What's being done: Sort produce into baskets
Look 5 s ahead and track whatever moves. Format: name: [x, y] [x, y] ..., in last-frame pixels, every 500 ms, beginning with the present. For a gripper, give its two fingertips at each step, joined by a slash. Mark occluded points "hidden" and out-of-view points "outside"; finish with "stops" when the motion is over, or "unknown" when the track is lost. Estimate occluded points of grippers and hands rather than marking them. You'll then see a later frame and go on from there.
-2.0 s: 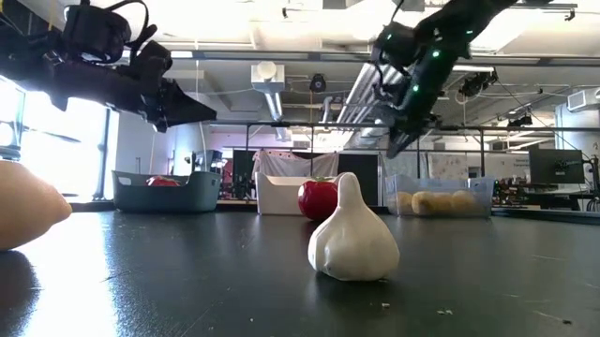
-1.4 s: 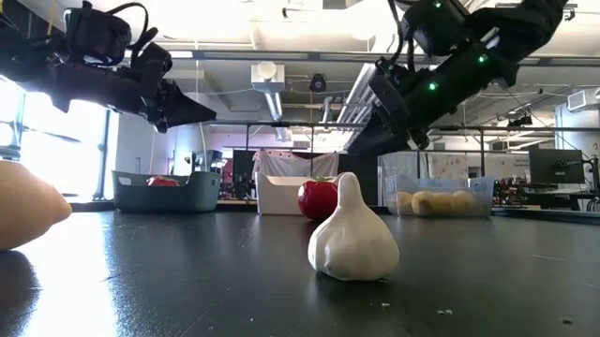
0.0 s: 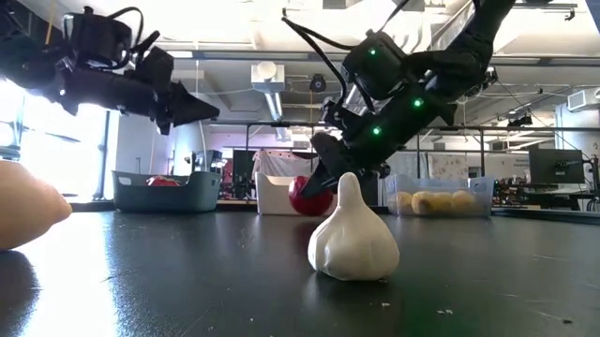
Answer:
red apple: [310, 196] [242, 154] [213, 147] [198, 151] [197, 160] [195, 169] [193, 180] [192, 189] stops
left gripper: [218, 113]/[217, 110] [198, 108]/[196, 105] [184, 97]/[181, 95] [174, 88]/[171, 85] [174, 90]/[171, 87] [175, 91]/[172, 88] [176, 92]/[173, 89] [177, 93]/[174, 90] [177, 96]/[175, 93] [178, 100]/[175, 97] [178, 104]/[176, 101]
right gripper: [300, 195]/[319, 191] [230, 152]/[252, 154] [200, 146]/[225, 149] [184, 151]/[211, 152] [182, 158]/[211, 160] [181, 166]/[210, 168] [180, 165]/[211, 168] [187, 158]/[210, 161] [199, 154]/[210, 157] [204, 150]/[214, 151] [209, 145]/[219, 145]

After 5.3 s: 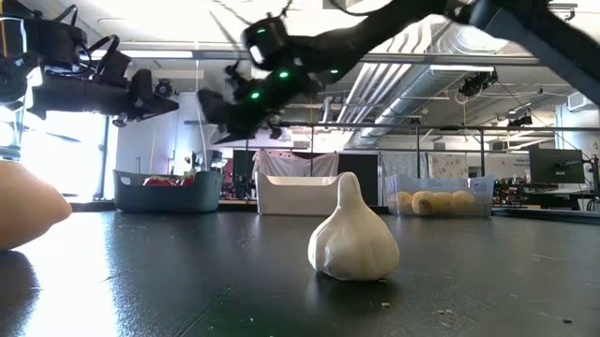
yellow lemon: [9, 205] [9, 205] [9, 205] [9, 205] [9, 205] [9, 205] [9, 205] [11, 205] [72, 202] [147, 199] [222, 183]
left gripper: [178, 107]/[176, 104] [198, 107]/[196, 104] [187, 100]/[165, 100] [152, 103]/[120, 104] [94, 123]/[74, 120] [35, 143]/[28, 136] [0, 165]/[0, 154] [0, 191]/[0, 178] [53, 195]/[62, 184] [126, 193]/[141, 185] [213, 176]/[221, 173]
right gripper: [212, 142]/[221, 141] [270, 152]/[287, 154] [294, 158]/[309, 160] [302, 160]/[313, 162] [298, 158]/[310, 160] [294, 156]/[306, 158] [292, 155]/[304, 158] [292, 156]/[305, 158] [288, 160]/[296, 162] [284, 163]/[287, 166] [284, 160]/[288, 163]

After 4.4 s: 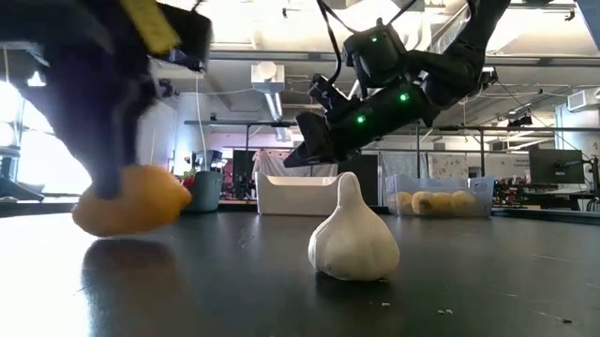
yellow lemon: [131, 200] [212, 193] [264, 145] [268, 119] [269, 102] [273, 104] [284, 92] [295, 80] [333, 93] [387, 123] [411, 149]
left gripper: [107, 195]/[124, 185] [202, 185]/[211, 182] [259, 137]/[261, 139] [262, 114]/[262, 116] [262, 97]/[263, 100] [269, 101]/[268, 103] [281, 87]/[280, 90] [293, 73]/[292, 76] [291, 78]/[287, 84] [279, 94]/[272, 105] [275, 100]/[266, 113]
right gripper: [283, 163]/[287, 166] [285, 164]/[289, 167] [279, 146]/[283, 148] [292, 99]/[299, 106] [281, 81]/[297, 98] [281, 59]/[302, 74] [282, 58]/[303, 72] [284, 57]/[304, 70] [318, 79]/[339, 87] [374, 116]/[395, 117] [395, 140]/[416, 139]

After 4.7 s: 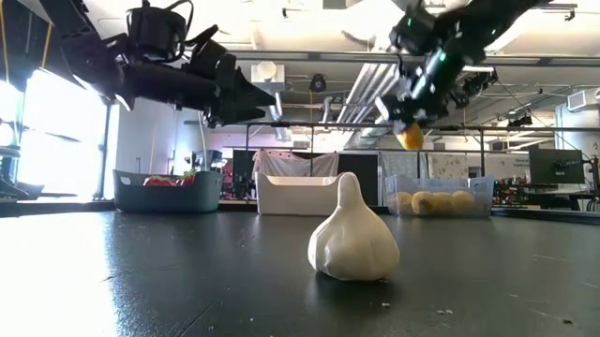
yellow lemon: [409, 135] [413, 158] [417, 181] [418, 197] [415, 201] [415, 201] [415, 201] [415, 201] hidden [415, 201] [415, 201]
white garlic bulb: [353, 234] [353, 234] [353, 234] [353, 234] [353, 234] [353, 234] [353, 234] [353, 234] [353, 234] [352, 200] [301, 170]
left gripper: [275, 101]/[265, 113] [275, 100]/[266, 113] [275, 98]/[267, 113] [275, 100]/[266, 114] [272, 109]/[265, 118] [267, 109]/[265, 111] [269, 100]/[267, 101] [269, 98]/[267, 100] [269, 101]/[267, 103] [269, 99]/[267, 101] [250, 97]/[248, 99]
right gripper: [397, 131]/[418, 129] [394, 146]/[414, 146] [391, 161]/[409, 162] [382, 156]/[402, 160] [361, 126]/[381, 133] [335, 89]/[342, 94] [349, 109]/[355, 117] [358, 136]/[341, 161] [325, 170]/[307, 199] [317, 160]/[313, 171] [284, 151]/[286, 155]

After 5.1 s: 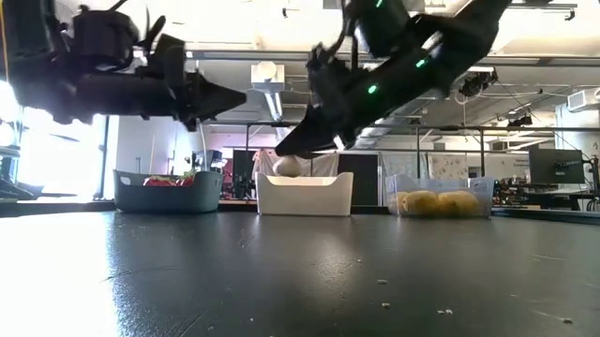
white garlic bulb: [288, 165] [288, 165] [285, 172] [280, 181] hidden hidden hidden hidden hidden hidden hidden
left gripper: [246, 96]/[244, 99] [237, 106]/[235, 108] [232, 113]/[230, 114] [232, 114]/[230, 116] [230, 113]/[228, 115] [226, 111]/[225, 113] [221, 107]/[219, 110] [220, 101]/[218, 104] [212, 93]/[210, 95] [200, 83]/[198, 86] [179, 83]/[177, 86]
right gripper: [276, 150]/[278, 153] [279, 154]/[283, 156] [278, 163]/[282, 164] [272, 173]/[278, 174] [267, 169]/[273, 170] [255, 157]/[260, 158] [243, 150]/[247, 150] [322, 128]/[325, 130] [404, 91]/[407, 94] [443, 79]/[446, 81] [458, 85]/[459, 91]

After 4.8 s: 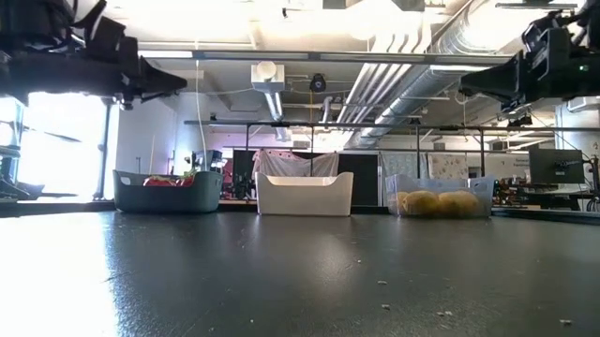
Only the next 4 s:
left gripper: [187, 82]/[184, 85] [168, 84]/[166, 87] [162, 95]/[160, 98] [163, 103]/[161, 105] stops
right gripper: [459, 82]/[459, 90] [457, 88]/[459, 93] [457, 99]/[459, 101] [457, 106]/[459, 109] stops

